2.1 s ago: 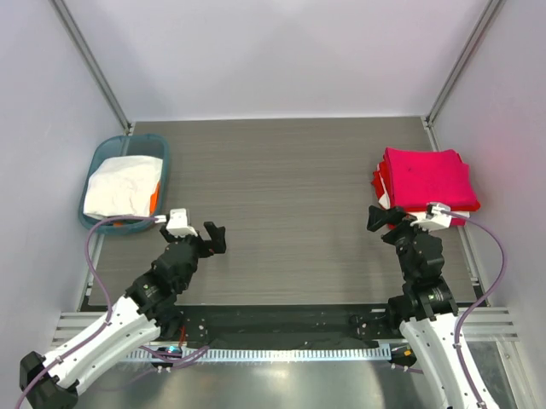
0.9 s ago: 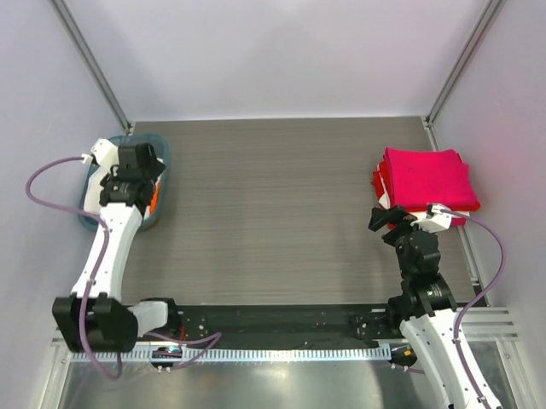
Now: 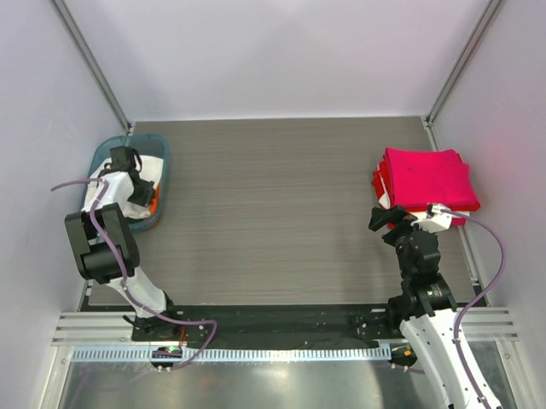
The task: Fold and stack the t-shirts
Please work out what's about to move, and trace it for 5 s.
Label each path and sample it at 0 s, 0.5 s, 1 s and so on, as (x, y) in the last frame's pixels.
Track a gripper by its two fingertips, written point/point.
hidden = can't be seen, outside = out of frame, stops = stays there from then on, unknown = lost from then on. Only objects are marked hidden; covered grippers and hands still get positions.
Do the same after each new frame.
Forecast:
orange t-shirt: (132, 196) (143, 197) (156, 197) (142, 172) (150, 185) (174, 223) (174, 223) (173, 217) (220, 231) (269, 247) (312, 261)
white t-shirt: (123, 187) (128, 185) (135, 184) (126, 159) (132, 164) (148, 189) stops
dark green t-shirt: hidden hidden (138, 222) (145, 208) (147, 207) (143, 217) hidden (143, 217) stops
teal plastic basket: (125, 183) (130, 190) (138, 198) stops
robot's left gripper: (153, 201)/(153, 201) (131, 175)/(131, 175) (120, 154)/(120, 154) (96, 125)/(96, 125) (113, 170)/(111, 136) (125, 196)/(135, 163) (152, 218)/(164, 199) (159, 185)/(159, 185) (204, 150)/(204, 150) (291, 183)/(301, 178) (197, 223)/(224, 206)

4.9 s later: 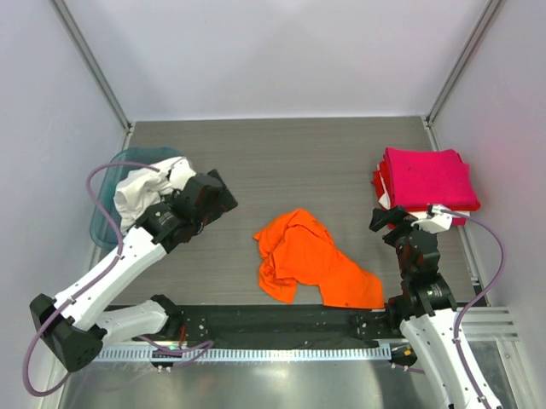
orange t-shirt: (312, 261) (312, 261) (312, 261) (312, 261) (312, 261) (312, 261) (312, 261) (312, 261) (309, 259) (302, 248) (284, 212)
white t-shirt: (148, 189) (140, 187) stops
dark green t-shirt: (143, 217) (137, 213) (132, 210) stops
teal plastic basket: (139, 199) (133, 195) (127, 191) stops
robot's left gripper: (204, 214)/(232, 198) (190, 252)/(212, 235) (168, 239)/(179, 216) (206, 228)/(227, 214) (232, 268)/(254, 263) (255, 274)/(274, 272) (250, 269)/(271, 269) (258, 270)/(273, 269) (267, 273)/(267, 273) (240, 244)/(240, 244) (223, 224)/(223, 224)
robot's right gripper: (375, 210)/(400, 223) (375, 210)/(400, 223) (375, 210)/(400, 223) (366, 214)/(390, 227) (341, 235)/(361, 244) (318, 247)/(342, 251) (324, 249)/(343, 250) (317, 272)/(345, 270) (307, 278)/(330, 275) (313, 282)/(326, 280) (322, 243)/(324, 244)

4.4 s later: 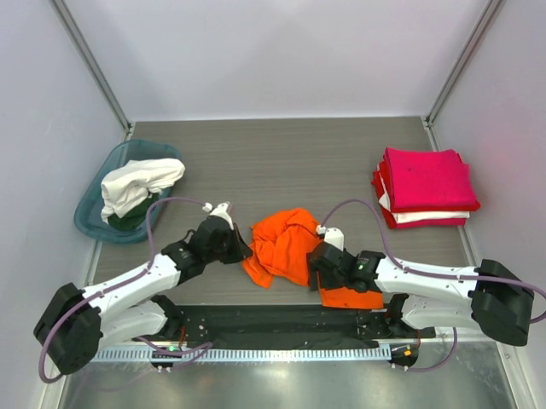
orange t-shirt: (306, 257) (289, 222) (271, 186) (259, 203) (260, 224) (265, 235) (271, 230) (278, 223) (284, 207) stops
robot's left gripper: (251, 251)/(251, 251) (226, 235)/(226, 235) (207, 163)/(207, 163) (194, 186)/(195, 185) (209, 223)/(211, 222) (205, 252)/(214, 244) (207, 250)/(215, 243) (217, 218)/(222, 213) (218, 188)/(224, 182) (203, 234)/(209, 229) (208, 230)/(212, 227)
robot's right gripper: (310, 283)/(329, 280) (320, 266)/(321, 266) (319, 168)/(320, 168) (316, 194)/(317, 194) (315, 227)/(334, 228) (327, 242)/(348, 244) (300, 216)/(326, 215) (312, 205)/(314, 205) (316, 180)/(333, 185) (335, 200)/(355, 207) (344, 213)/(364, 221)

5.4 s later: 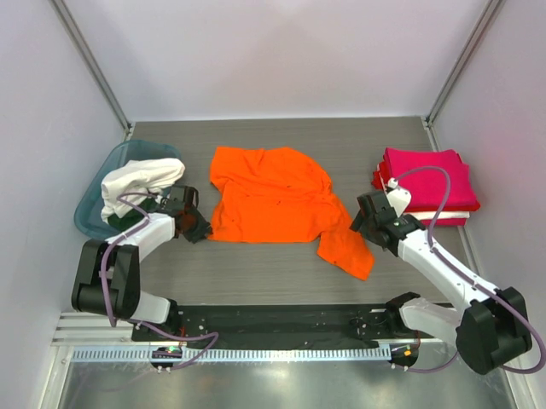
orange t-shirt: (283, 204) (283, 204) (282, 204) (278, 204) (275, 204) (270, 204) (269, 203) (268, 202) (267, 196) (269, 156) (270, 134)
robot's left gripper: (206, 236)/(211, 232) (209, 239)/(213, 235) (209, 236)/(209, 236) (195, 226)/(195, 226) (193, 220)/(193, 220) (188, 219)/(188, 219) (189, 218)/(189, 218) (189, 218)/(189, 218) (189, 214)/(189, 214) (171, 144)/(171, 144) (131, 107)/(131, 107)
robot's right gripper: (358, 226)/(378, 237) (361, 232)/(381, 243) (359, 246)/(377, 257) (353, 262)/(370, 271) (346, 273)/(360, 280) (346, 277)/(357, 284) (338, 281)/(348, 287) (339, 285)/(339, 285) (334, 222)/(334, 222) (345, 123)/(345, 123) (385, 76)/(385, 76)

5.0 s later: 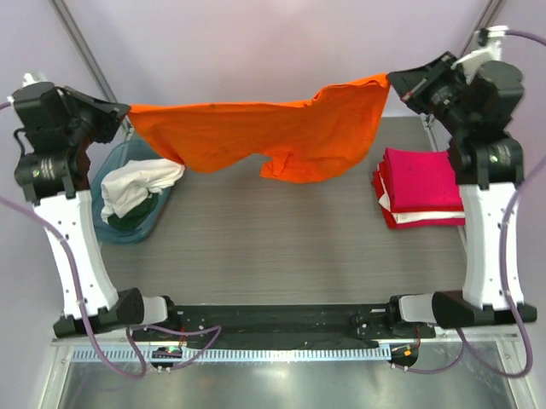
orange t-shirt: (270, 133) (297, 185) (272, 196) (271, 79) (278, 148) (279, 178) (279, 182) (278, 179) (278, 175) stops
robot's left gripper: (127, 105)/(127, 105) (110, 110)/(110, 110) (158, 133)/(158, 133) (146, 48)/(146, 48) (188, 176)/(188, 176) (192, 228)/(192, 228) (191, 238)/(191, 238) (188, 227)/(188, 227) (187, 218)/(187, 218) (185, 211)/(185, 211) (183, 204)/(183, 204)
robot's right gripper: (392, 75)/(392, 75) (501, 102)/(501, 102) (394, 81)/(394, 81) (418, 3)/(418, 3) (366, 178)/(366, 178) (364, 230)/(364, 230) (373, 221)/(373, 221) (366, 196)/(366, 196) (358, 168)/(358, 168) (354, 154)/(354, 154) (348, 150)/(348, 150)

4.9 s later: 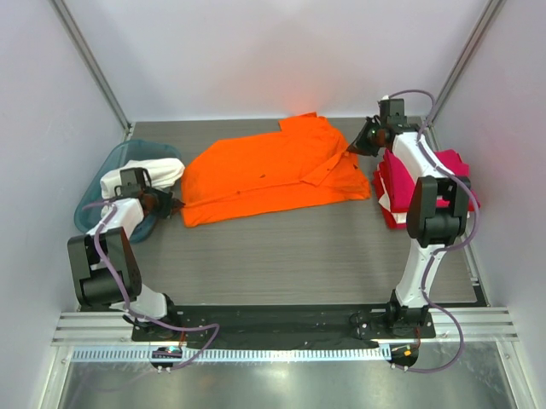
robot's left gripper: (183, 204)/(183, 204) (187, 200)/(187, 200) (184, 195)/(184, 195) (182, 190)/(182, 190) (183, 194)/(186, 184) (186, 212)/(190, 202) (189, 229)/(192, 219) (188, 226)/(190, 218) (189, 213)/(189, 213) (182, 224)/(182, 224) (185, 225)/(185, 225)
robot's right gripper: (349, 150)/(349, 150) (347, 151)/(347, 151) (348, 146)/(348, 146) (347, 145)/(347, 145) (340, 143)/(354, 152) (343, 179)/(354, 187) (354, 186)/(364, 196) (355, 186)/(365, 196) (355, 188)/(365, 198) (342, 199)/(352, 209) (347, 197)/(356, 209)

